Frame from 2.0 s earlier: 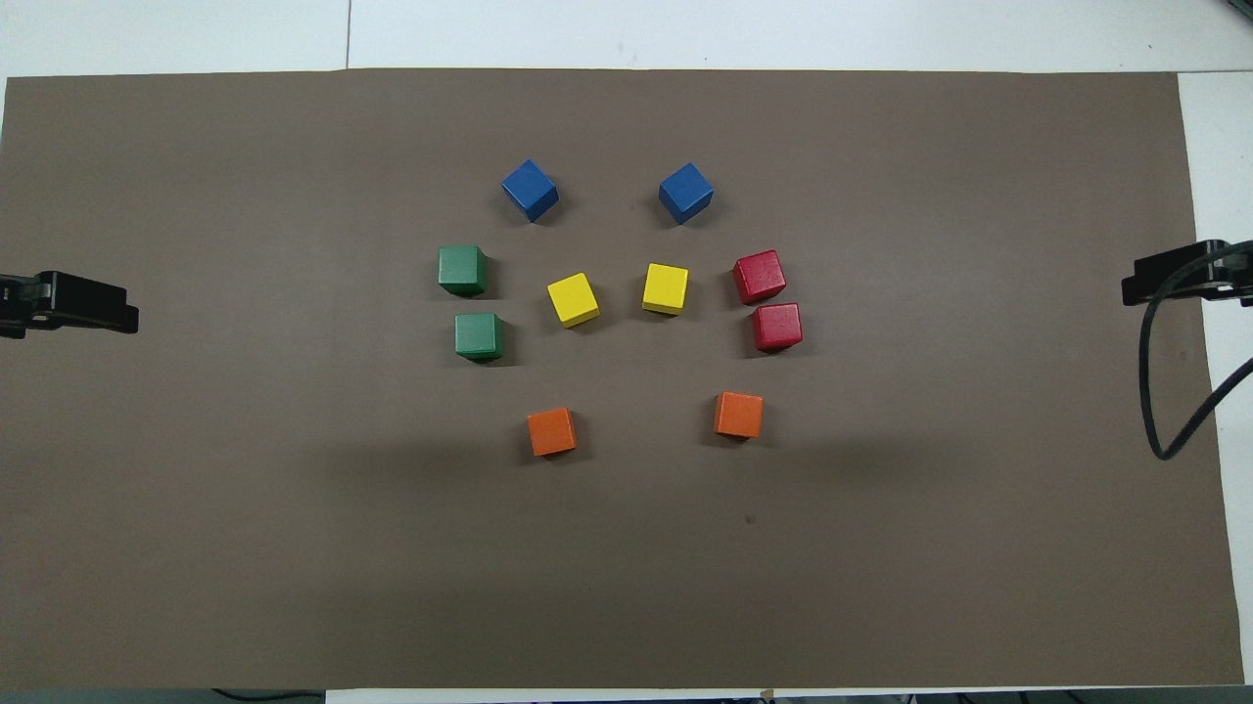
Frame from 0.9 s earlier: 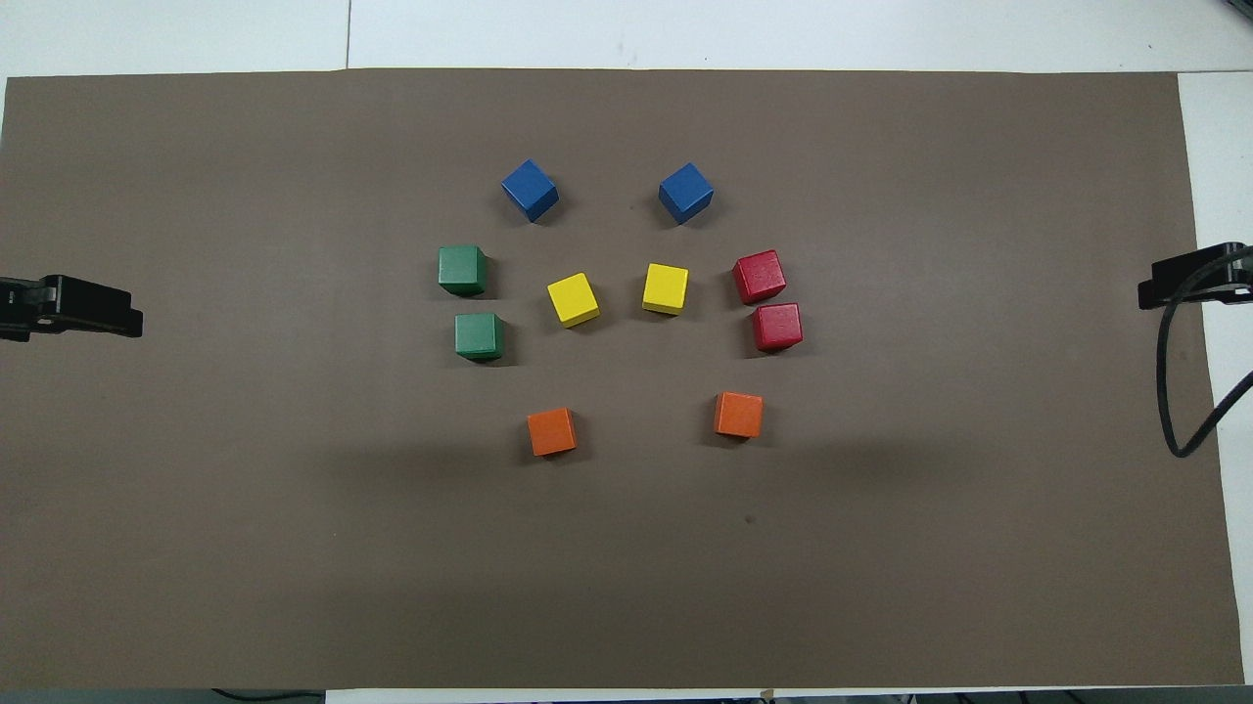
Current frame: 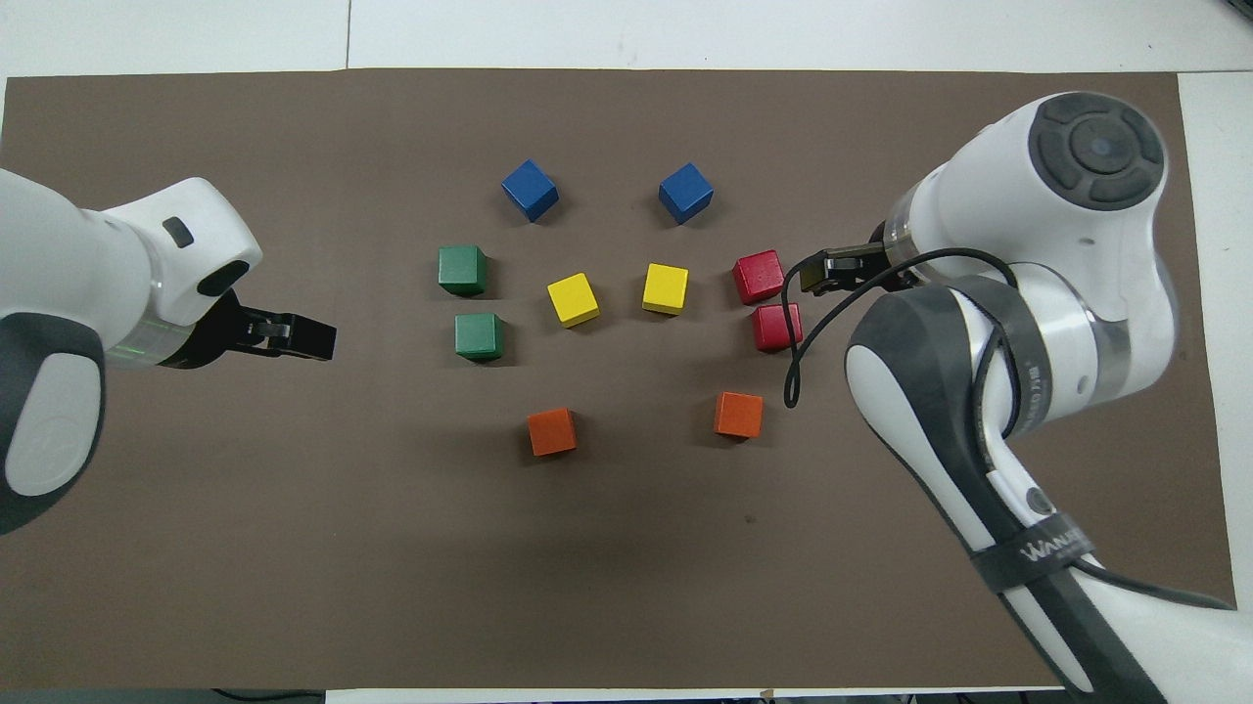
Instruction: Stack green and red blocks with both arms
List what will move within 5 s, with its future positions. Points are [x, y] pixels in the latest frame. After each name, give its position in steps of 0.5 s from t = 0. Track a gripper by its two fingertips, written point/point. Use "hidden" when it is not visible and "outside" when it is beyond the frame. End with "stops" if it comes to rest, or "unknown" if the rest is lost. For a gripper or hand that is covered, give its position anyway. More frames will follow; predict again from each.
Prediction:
green block: [476, 336] [476, 336] [476, 336] [476, 336] [480, 338] [479, 338] [416, 332] [162, 357] [161, 384] [183, 391] [198, 388]
red block: [777, 327] [777, 327] [777, 327] [777, 327] [777, 326] [787, 315] [900, 266] [983, 272] [983, 297] [979, 313] [984, 318]
robot's left gripper: [320, 345]/[227, 336] [446, 343]/[366, 336] [493, 336]/[419, 335] [506, 325]/[438, 330] [511, 318]/[445, 324] [504, 325]/[466, 327] [439, 315]/[397, 319] [180, 346]/[132, 345] [176, 375]/[133, 372] [211, 381]/[171, 377] [221, 379]/[183, 374]
robot's right gripper: [902, 280]/[819, 285] [855, 301]/[778, 309] [833, 304]/[761, 310] [827, 314]/[757, 320] [806, 320]/[739, 325] [803, 320]/[763, 323] [937, 259]/[892, 261] [1005, 270]/[963, 274] [1006, 295]/[965, 298] [1001, 311]/[962, 314] [1005, 316]/[966, 319]

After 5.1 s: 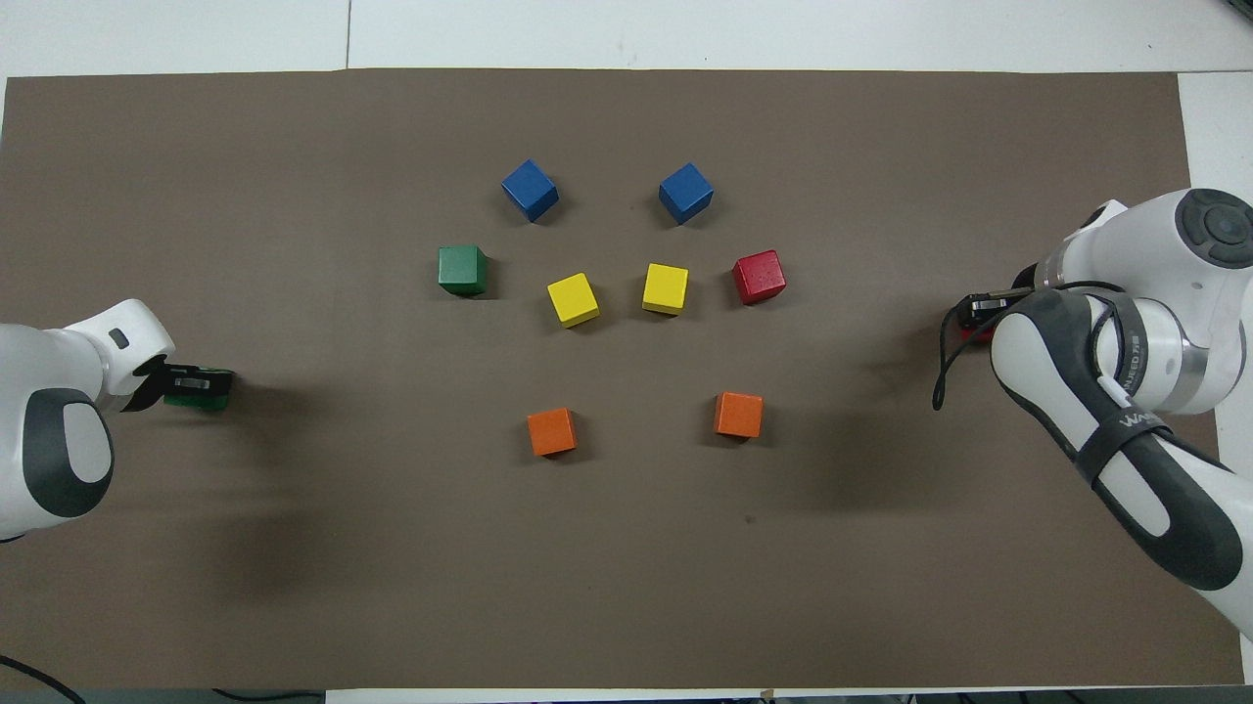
green block: [462, 270] [462, 270] [462, 270] [462, 270] [462, 270] [462, 270] [460, 272] [457, 275] [427, 265] [250, 268] [119, 316]
robot's left gripper: [222, 378]/[184, 373] [223, 377]/[184, 373] [198, 348]/[128, 336] [321, 255]/[239, 243] [467, 255]/[395, 243] [485, 237]/[417, 224] [488, 260]/[423, 249] [480, 264]/[439, 258] [467, 261]/[428, 257] [293, 253]/[245, 247] [133, 302]/[86, 296]
robot's right gripper: [1005, 317]/[966, 319] [1004, 315]/[964, 318] [1010, 315]/[959, 319] [1044, 311]/[973, 315] [982, 249]/[894, 250] [842, 230]/[762, 236] [796, 236]/[721, 243] [812, 237]/[740, 249] [824, 247]/[752, 261] [810, 245]/[740, 259] [804, 239]/[735, 253]

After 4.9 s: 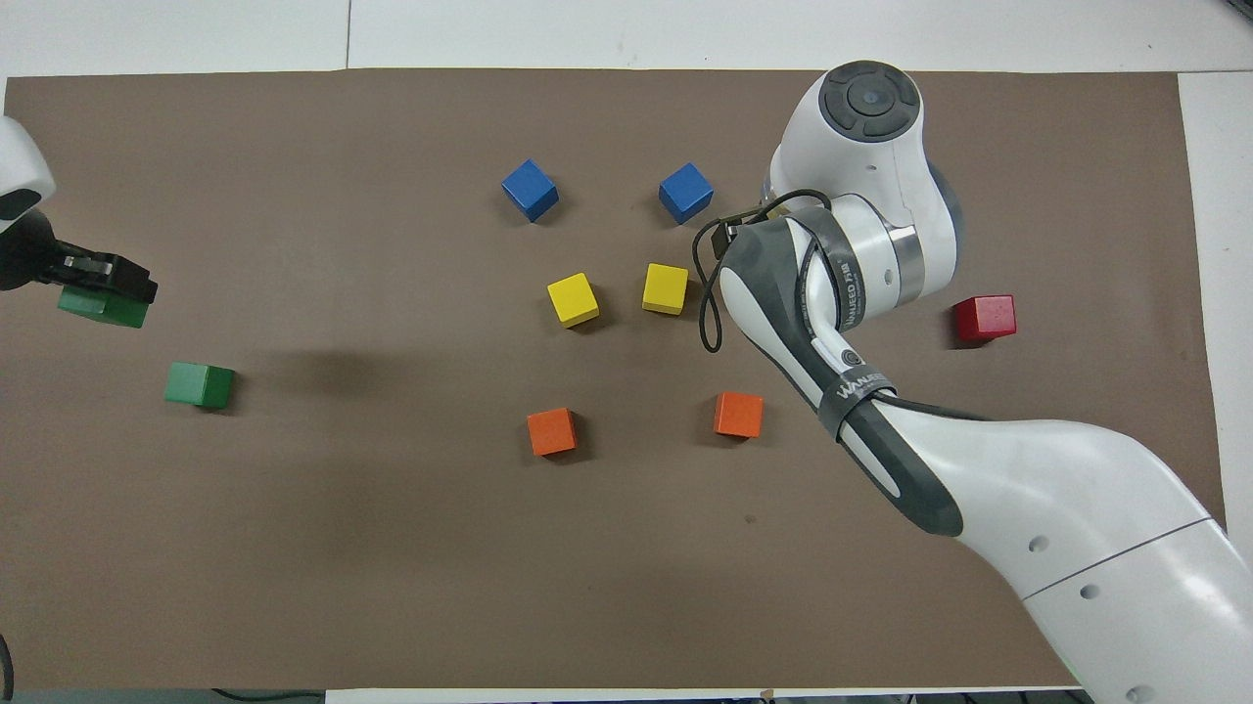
green block: [106, 299] [153, 358] [153, 370] [162, 371] stops
red block: hidden hidden hidden hidden hidden hidden [1036, 282] [1047, 285] [1029, 291] [1019, 297] [1011, 303]
robot's left gripper: [144, 290]/[97, 283] [184, 348]/[142, 343] [183, 360]/[142, 356] [191, 360]/[150, 356] [198, 365]/[158, 362] [199, 362]/[158, 358] [209, 363]/[138, 356] [171, 342]/[96, 332] [95, 299]/[1, 291] [99, 298]/outside [110, 301]/[8, 297]
robot's right gripper: [806, 239]/[737, 253] [800, 249]/[732, 263] [793, 258]/[727, 272] [782, 271]/[718, 285] [771, 278]/[733, 285] [863, 245]/[820, 248] [1048, 284]/[1002, 285] [1071, 291]/[1027, 291] [1050, 294]/[1006, 297] [1041, 303]/[998, 307] [1035, 305]/[992, 309]

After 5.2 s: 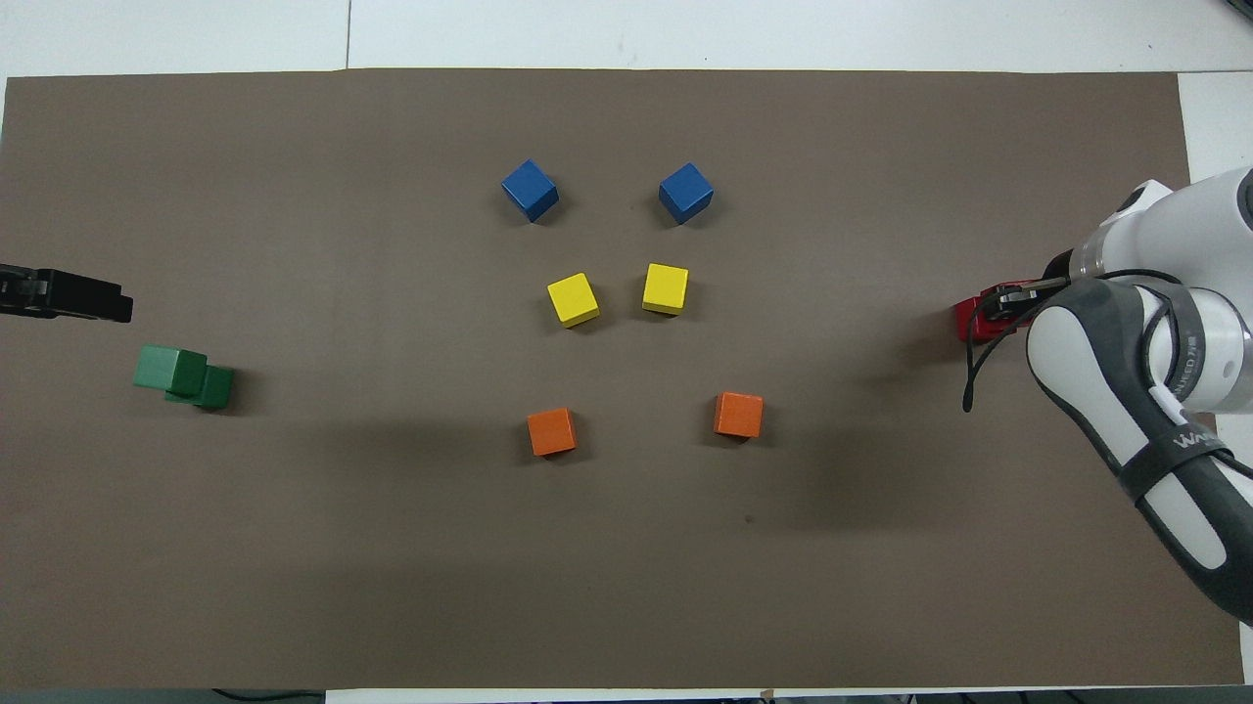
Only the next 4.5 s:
robot's right gripper: [1031, 307]/[989, 311] [1026, 309]/[985, 313] [1026, 310]/[984, 314] [1025, 310]/[984, 314] [1026, 310]/[984, 314] [1045, 307]/[974, 314] [1088, 294]/[1009, 303] [1180, 310]/[1083, 320] [1205, 319]/[1102, 330] [1229, 306]/[1123, 318]

